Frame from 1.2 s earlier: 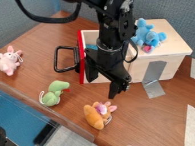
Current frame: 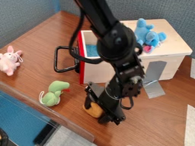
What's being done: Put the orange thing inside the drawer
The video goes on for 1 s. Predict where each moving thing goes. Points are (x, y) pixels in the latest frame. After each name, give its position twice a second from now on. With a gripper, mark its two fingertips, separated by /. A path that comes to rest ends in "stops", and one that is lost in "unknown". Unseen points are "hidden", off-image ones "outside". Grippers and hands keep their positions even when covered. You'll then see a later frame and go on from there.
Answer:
orange plush rabbit: (98, 109) (101, 90) (98, 39)
black robot gripper: (87, 108)/(101, 122) (91, 94)/(103, 103) (89, 46)/(103, 50)

